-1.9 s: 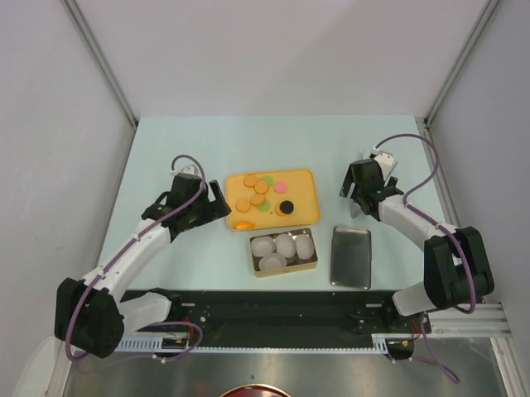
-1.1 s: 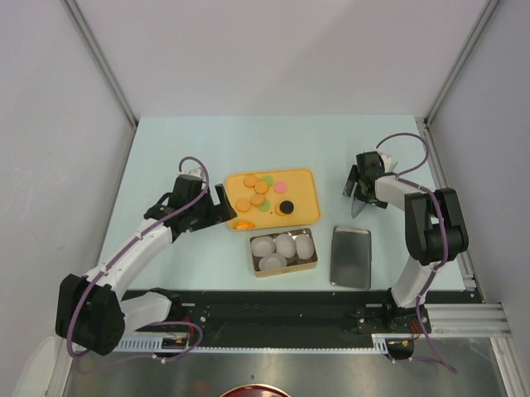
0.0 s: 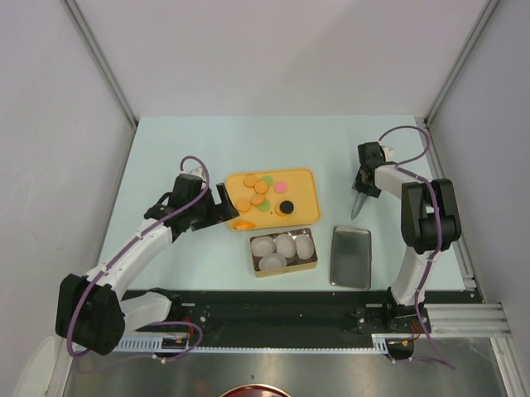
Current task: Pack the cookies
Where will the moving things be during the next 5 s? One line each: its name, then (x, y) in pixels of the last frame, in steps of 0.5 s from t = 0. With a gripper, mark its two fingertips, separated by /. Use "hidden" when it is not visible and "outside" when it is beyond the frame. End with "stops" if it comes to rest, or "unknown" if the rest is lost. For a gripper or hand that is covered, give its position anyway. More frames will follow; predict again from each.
metal tongs: (364, 184) (367, 178) (359, 179) (340, 194) (323, 213) (315, 228) (317, 230) (305, 226) (300, 218) stops
robot's left gripper: (213, 222)/(237, 214) (213, 221)/(237, 213) (213, 222)/(237, 214) (214, 222)/(238, 215) (229, 218)/(229, 218) (232, 215)/(234, 214) (224, 225)/(239, 218) (221, 228)/(237, 221) stops
robot's right gripper: (361, 190)/(371, 194) (365, 187)/(370, 189) (360, 182)/(360, 182) (326, 204)/(328, 204) (324, 218)/(326, 218) (316, 234)/(318, 233) (317, 237)/(320, 236) (305, 231)/(316, 226) (299, 222)/(313, 217) (295, 222)/(309, 218) (298, 223)/(309, 220)

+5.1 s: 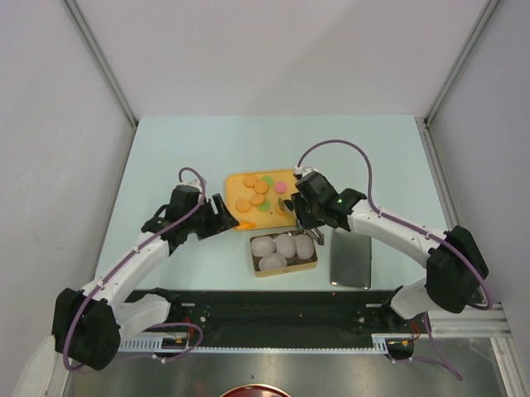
metal tongs: (300, 218) (305, 217) (315, 234) (321, 255) (321, 258) (320, 259) (318, 252) (296, 211) (291, 213) (291, 219) (294, 222)
black cookie: (287, 205) (291, 202) (299, 216) (305, 237) (306, 239) (305, 242) (303, 246) stops
robot's right gripper: (299, 223)/(309, 220) (303, 220)/(313, 218) (315, 238)/(325, 236) (320, 260)/(330, 258) (321, 260)/(331, 258) (317, 262)/(331, 259) (314, 256)/(329, 252) (293, 212)/(308, 209) (286, 219)/(300, 216) (289, 225)/(303, 221) (294, 228)/(303, 225)

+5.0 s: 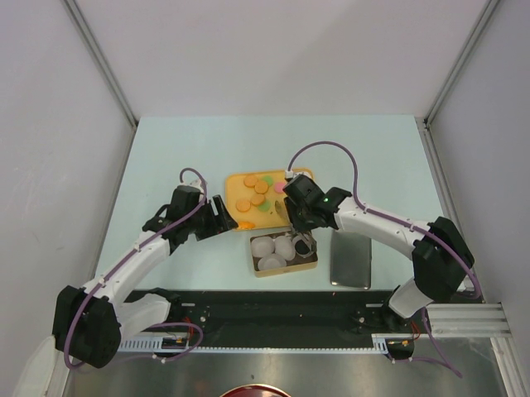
metal tongs: (294, 222) (298, 221) (302, 242) (309, 262) (303, 265) (301, 265) (298, 254) (295, 221) (291, 204) stops
round orange cookie: (284, 207) (285, 201) (284, 218) (291, 240) (285, 242) (286, 247) stops
robot's right gripper: (294, 228)/(303, 225) (296, 218)/(305, 216) (306, 250)/(316, 247) (309, 268)/(319, 265) (301, 268)/(310, 265) (299, 268)/(314, 262) (294, 255)/(312, 249) (297, 217)/(313, 213) (287, 207)/(301, 204) (290, 206)/(304, 204) (288, 205)/(299, 203)

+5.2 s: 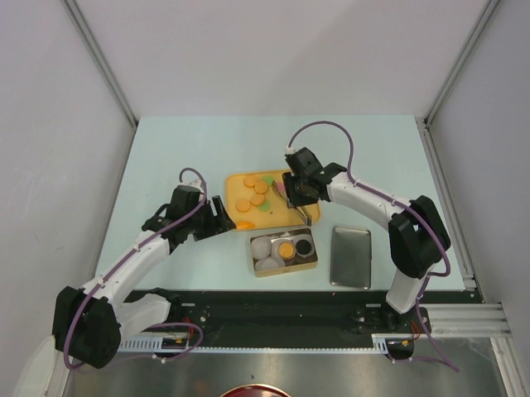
metal tongs: (291, 201) (292, 201) (293, 220) (293, 253) (290, 258) (286, 261) (284, 253) (290, 216) (274, 209) stops
pink cookie: (282, 187) (282, 184) (277, 201) (271, 230) (269, 236) (265, 242) (262, 252) stops
robot's right gripper: (290, 205)/(299, 203) (292, 203)/(302, 201) (292, 225)/(301, 221) (293, 258)/(302, 253) (288, 262)/(297, 257) (284, 265)/(293, 260) (279, 263)/(293, 256) (288, 221)/(303, 216) (272, 212)/(285, 208) (271, 216)/(284, 211) (272, 213)/(282, 210)

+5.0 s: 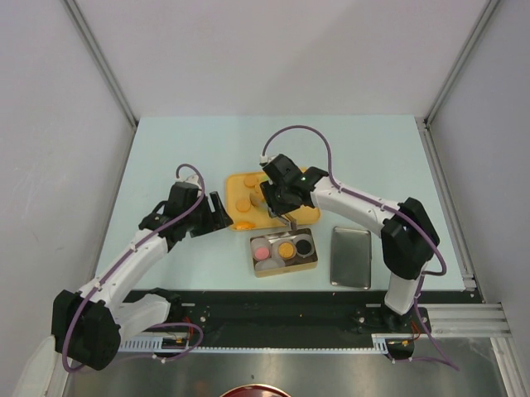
metal tongs: (272, 209) (278, 210) (291, 235) (298, 266) (300, 275) (298, 277) (300, 272) (303, 266) (308, 270) (307, 276) (304, 275)
round orange cookie: (258, 197) (261, 196) (266, 214) (272, 247) (272, 255) (272, 258) (274, 260) (275, 261) (275, 261) (274, 262) (270, 262)
robot's right gripper: (272, 214)/(282, 210) (276, 205)/(286, 202) (292, 247)/(302, 241) (297, 274)/(306, 268) (297, 279)/(306, 273) (295, 282)/(306, 275) (292, 282)/(307, 273) (302, 267)/(306, 264) (308, 272)/(310, 271) (306, 278)/(308, 277) (302, 279)/(304, 278)

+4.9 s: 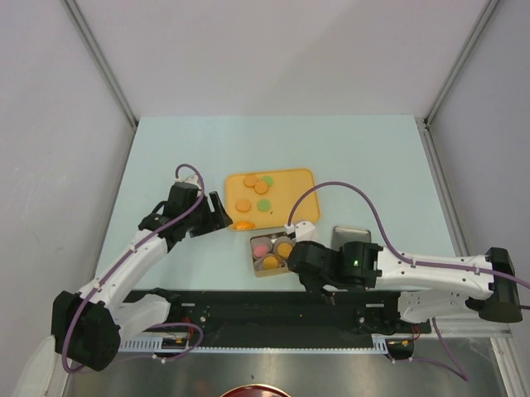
metal tongs: (304, 276) (306, 270) (338, 215) (352, 171) (361, 153) (364, 173) (359, 186) stops
silver tin lid: (351, 257) (351, 257) (351, 257) (351, 257) (351, 257) (351, 257) (351, 257) (351, 257) (351, 257) (344, 252) (343, 241)
robot's right gripper: (302, 279)/(304, 278) (304, 271)/(306, 269) (342, 214)/(344, 214) (361, 180)/(362, 181) (355, 164)/(362, 167) (359, 177)/(376, 184) (358, 180)/(378, 189) (361, 210)/(376, 217) (362, 238)/(377, 244) (364, 244)/(370, 246) (366, 243)/(366, 243)

